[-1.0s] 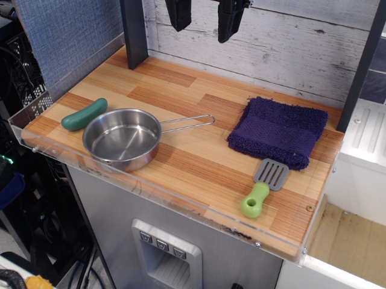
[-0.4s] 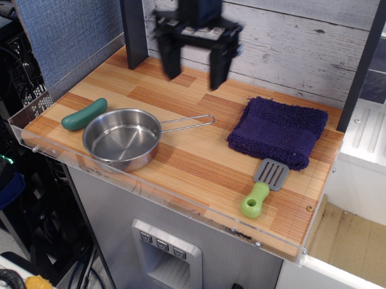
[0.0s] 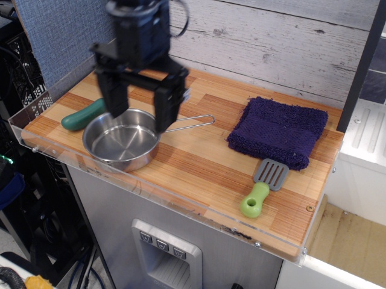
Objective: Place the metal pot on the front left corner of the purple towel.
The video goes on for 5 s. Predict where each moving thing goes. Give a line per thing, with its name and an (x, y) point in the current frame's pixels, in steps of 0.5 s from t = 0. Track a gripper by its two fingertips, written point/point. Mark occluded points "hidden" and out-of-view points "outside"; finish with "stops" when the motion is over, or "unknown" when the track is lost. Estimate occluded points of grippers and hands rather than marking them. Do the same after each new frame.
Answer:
metal pot with wire handle: (124, 139) (124, 139) (124, 139) (124, 140) (96, 115) (124, 84) (201, 101) (235, 121) (266, 117) (271, 110) (274, 126)
purple towel: (278, 132) (278, 132) (278, 132) (278, 132) (278, 132) (278, 132) (278, 132) (280, 132) (291, 132) stops
black robot gripper: (118, 115)/(162, 131) (113, 131)/(153, 151) (115, 152)/(151, 173) (131, 158)/(150, 173) (116, 128)/(130, 139) (153, 93)/(165, 101) (228, 110)/(239, 118) (258, 134)/(270, 142) (290, 133)/(301, 141) (295, 126)/(310, 136) (280, 141)/(312, 156)

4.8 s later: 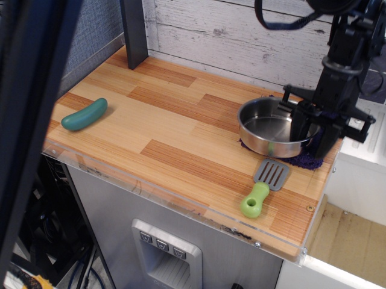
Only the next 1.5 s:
metal pot with wire handle: (279, 126) (266, 126) stops
black robot gripper: (296, 144)/(320, 158) (257, 136)/(301, 152) (210, 76)/(262, 91) (180, 51)/(229, 69)

